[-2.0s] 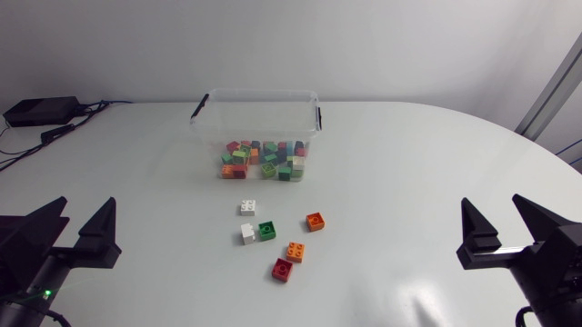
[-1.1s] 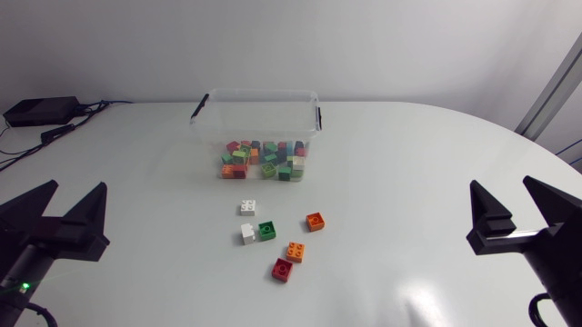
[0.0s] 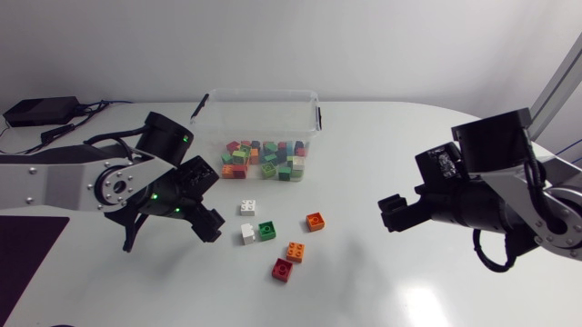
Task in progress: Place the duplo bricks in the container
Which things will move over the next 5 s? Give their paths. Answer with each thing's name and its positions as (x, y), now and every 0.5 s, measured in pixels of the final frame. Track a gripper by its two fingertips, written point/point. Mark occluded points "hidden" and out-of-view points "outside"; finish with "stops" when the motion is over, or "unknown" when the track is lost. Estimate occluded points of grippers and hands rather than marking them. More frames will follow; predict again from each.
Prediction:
white duplo brick: (247, 233) (246, 233) (246, 233) (245, 233) (232, 179) (230, 125) (231, 114) (232, 133) (232, 148) stops
orange duplo brick: (315, 222) (315, 222) (315, 222) (315, 222) (316, 222) hidden hidden hidden hidden (262, 146) (261, 144)
robot's left gripper: (201, 203)/(221, 227) (236, 224)/(243, 254) (246, 232)/(248, 252) (244, 235)/(245, 247) (230, 197)/(233, 208) (229, 119)/(235, 128) (226, 98)/(236, 104) (199, 84)/(226, 100) (187, 107)/(215, 130) (216, 160)/(231, 192) (232, 191)/(238, 223)
robot's right gripper: (376, 211)/(414, 196) (357, 234)/(390, 215) (337, 239)/(367, 216) (316, 234)/(345, 213) (305, 232)/(329, 218) (311, 225)/(321, 219) (304, 183)/(315, 178) (286, 122)/(298, 118) (264, 101)/(276, 97) (252, 111)/(279, 101) (273, 126)/(307, 108)

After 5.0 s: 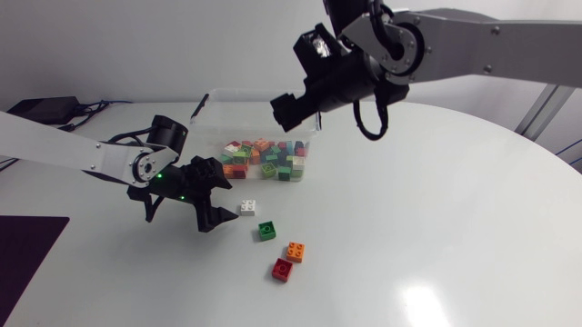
orange duplo brick: (261, 144) (261, 144) (261, 144) (261, 144) (261, 144) (261, 144) (261, 144) (261, 144) (258, 144) (246, 141) (243, 142)
white duplo brick: (247, 207) (247, 207) (246, 212) (218, 182) (214, 143) (225, 104) (238, 107) (248, 146) (254, 170) stops
green duplo brick: (266, 231) (266, 231) (266, 231) (266, 231) (269, 229) (274, 210) (272, 166) (265, 118) (262, 100) (275, 151) (275, 150)
robot's left gripper: (232, 191)/(238, 223) (248, 198)/(249, 226) (248, 212)/(248, 224) (222, 182)/(222, 195) (213, 151)/(216, 163) (229, 100)/(235, 108) (224, 87)/(244, 104) (201, 89)/(226, 113) (217, 152)/(231, 189) (256, 203)/(257, 247) (278, 249)/(270, 291)
robot's right gripper: (273, 126)/(307, 108) (277, 215)/(301, 187) (270, 256)/(279, 220) (268, 254)/(271, 220) (268, 244)/(268, 228) (274, 222)/(276, 211) (279, 178)/(283, 167) (263, 105)/(271, 96) (256, 96)/(264, 89) (265, 101)/(289, 83) (299, 149)/(322, 124)

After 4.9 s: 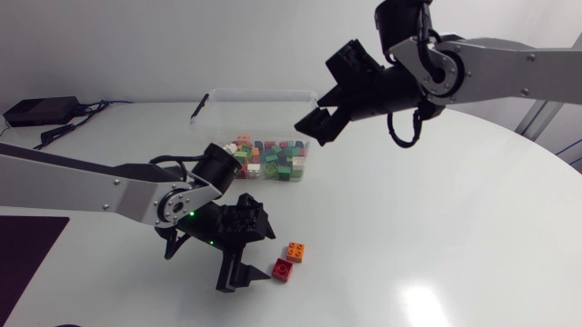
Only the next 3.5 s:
red duplo brick: (282, 270) (280, 273) (272, 265) (246, 210) (240, 163) (240, 118) (238, 112) (230, 142)
light orange duplo brick: (295, 252) (295, 252) (295, 252) (295, 251) (295, 251) (296, 222) (297, 165) (296, 123)
robot's left gripper: (274, 242)/(268, 285) (283, 270)/(277, 297) (275, 266)/(272, 281) (243, 215)/(243, 230) (237, 170)/(240, 184) (240, 109)/(246, 120) (238, 94)/(248, 102) (211, 86)/(237, 104)
robot's right gripper: (293, 134)/(317, 110) (309, 201)/(328, 173) (304, 244)/(317, 210) (298, 279)/(309, 243) (292, 268)/(298, 248) (300, 238)/(305, 227) (293, 184)/(300, 174) (280, 111)/(290, 103)

